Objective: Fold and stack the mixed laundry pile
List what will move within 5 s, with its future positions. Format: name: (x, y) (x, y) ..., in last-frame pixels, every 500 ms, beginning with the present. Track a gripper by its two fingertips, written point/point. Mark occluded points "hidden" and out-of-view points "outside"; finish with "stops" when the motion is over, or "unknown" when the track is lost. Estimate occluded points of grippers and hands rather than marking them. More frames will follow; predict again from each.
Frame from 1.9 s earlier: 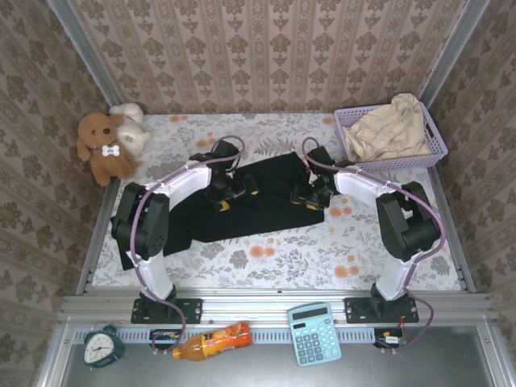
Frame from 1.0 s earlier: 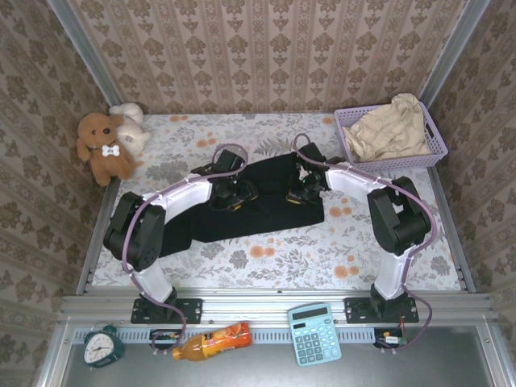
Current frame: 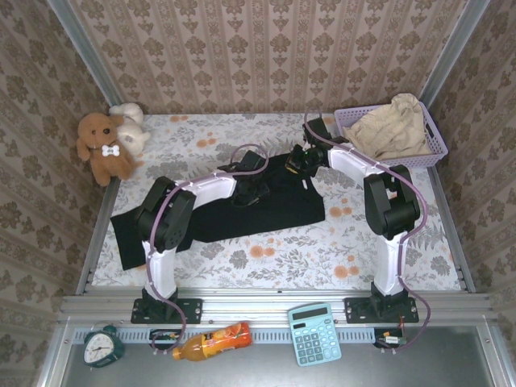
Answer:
black shirt: (227, 207) (227, 207) (227, 207) (227, 207) (232, 209) (240, 211) (245, 206) (250, 200) (258, 191) (258, 191) (262, 192)
robot's left gripper: (259, 199)/(265, 195) (259, 195)/(259, 195) (247, 207)/(248, 206) (218, 210)/(244, 198) (199, 218)/(213, 212) (253, 211)/(278, 203) (242, 163)/(248, 158) (246, 165)/(248, 164) (241, 149)/(243, 147) (237, 148)/(239, 146) (235, 151)/(238, 149)
robot's right gripper: (289, 167)/(289, 167) (289, 167)/(289, 167) (299, 188)/(299, 188) (307, 203)/(322, 212) (297, 194)/(304, 199) (293, 142)/(301, 148) (282, 179)/(284, 180) (279, 187)/(279, 187) (306, 153)/(310, 156) (276, 235)/(282, 236) (307, 239)/(314, 240)

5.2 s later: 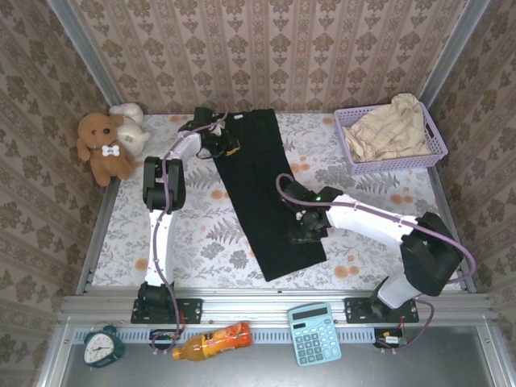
black shirt: (264, 192) (264, 192) (264, 192) (264, 192) (264, 192) (262, 192) (259, 191) (256, 191) (253, 192) stops
robot's left gripper: (235, 151)/(238, 149) (235, 151)/(238, 149) (235, 151)/(238, 149) (235, 151)/(238, 149) (235, 151)/(238, 149) (234, 151)/(237, 149) (234, 151)/(238, 147) (231, 147)/(238, 141) (207, 154)/(228, 142) (228, 222)/(248, 211) (233, 210)/(251, 197)
robot's right gripper: (296, 239)/(305, 238) (272, 264)/(281, 258) (274, 262)/(275, 262) (269, 265)/(277, 259) (271, 264)/(271, 263) (265, 265)/(265, 265) (256, 272)/(268, 262) (248, 284)/(256, 276) (287, 222)/(296, 220) (281, 240)/(288, 239) (277, 263)/(284, 261)

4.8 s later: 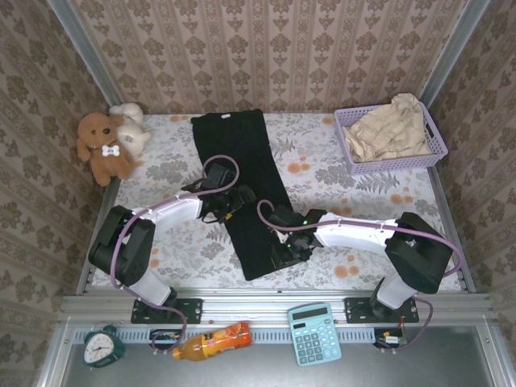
black shirt: (250, 192) (250, 192) (250, 192) (249, 192) (247, 191) (246, 191) (246, 191) (246, 191) (245, 189) (240, 179) (237, 168)
robot's left gripper: (232, 213)/(250, 200) (233, 217)/(250, 204) (232, 217)/(250, 204) (228, 214)/(250, 203) (222, 220)/(247, 211) (220, 260)/(238, 249) (228, 268)/(243, 257) (238, 268)/(248, 260) (236, 268)/(236, 268) (212, 250)/(213, 249) (194, 175)/(203, 162)
robot's right gripper: (278, 262)/(285, 260) (275, 264)/(279, 262) (276, 263)/(280, 262) (283, 264)/(286, 263) (282, 243)/(310, 241) (301, 257)/(316, 258) (294, 257)/(304, 258) (291, 260)/(297, 260) (292, 261)/(293, 261) (279, 249)/(280, 249) (254, 155)/(267, 160)

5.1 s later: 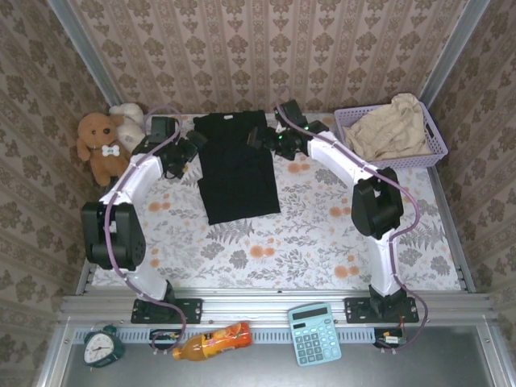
robot's left gripper: (187, 166)/(203, 144) (187, 189)/(205, 175) (192, 195)/(204, 185) (201, 187)/(207, 180) (205, 181)/(205, 181) (197, 180)/(203, 175) (198, 191)/(204, 186) (204, 185)/(204, 185) (211, 171)/(211, 171) (200, 178)/(221, 165) (227, 184)/(227, 184)
robot's right gripper: (252, 143)/(275, 152) (263, 177)/(282, 180) (257, 172)/(269, 173) (255, 166)/(265, 167) (254, 170)/(256, 170) (258, 165)/(258, 165) (257, 163)/(257, 163) (257, 164)/(257, 164) (268, 163)/(268, 163) (261, 145)/(283, 152) (265, 171)/(265, 171)

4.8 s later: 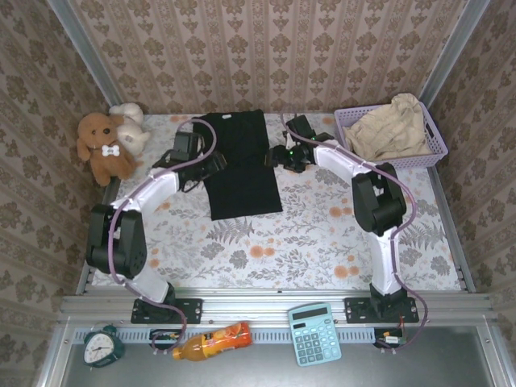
black shirt: (238, 164) (238, 164) (240, 176) (243, 188) (245, 198) (245, 198) (245, 198) (245, 198) (245, 198) (250, 203) (254, 207)
robot's left gripper: (210, 169)/(221, 163) (226, 203)/(226, 203) (234, 237)/(234, 237) (202, 251)/(227, 240) (206, 268)/(222, 256) (211, 263)/(223, 251) (220, 260)/(228, 252) (217, 263)/(223, 255) (218, 261)/(220, 259) (224, 260)/(224, 260) (232, 264)/(232, 264)
robot's right gripper: (269, 163)/(284, 167) (268, 192)/(268, 193) (281, 224)/(281, 224) (288, 228)/(314, 236) (294, 246)/(306, 250) (293, 246)/(299, 249) (290, 246)/(292, 247) (290, 247)/(291, 247) (288, 247)/(289, 247) (293, 250)/(293, 250) (304, 262)/(305, 262)

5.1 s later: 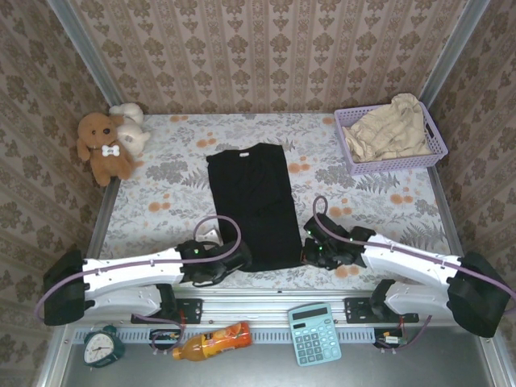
black shirt: (255, 208) (250, 187) (248, 177) (250, 184) (253, 201) (256, 218) (257, 221) (257, 221) (257, 221) (257, 221) (256, 210)
robot's left gripper: (231, 260)/(231, 260) (213, 194)/(213, 194) (193, 140)/(214, 124) (230, 161)/(233, 160) (246, 210)/(246, 210) (226, 213)/(241, 207) (214, 200)/(225, 194) (223, 206)/(233, 201) (215, 206)/(227, 201) (223, 206)/(225, 205) (222, 194)/(222, 194)
robot's right gripper: (305, 258)/(305, 258) (288, 184)/(288, 184) (276, 113)/(297, 127) (277, 163)/(283, 166) (275, 205)/(280, 207) (282, 217)/(308, 225) (282, 197)/(293, 199) (281, 196)/(290, 198) (278, 193)/(285, 195) (280, 194)/(282, 195) (280, 190)/(281, 190)

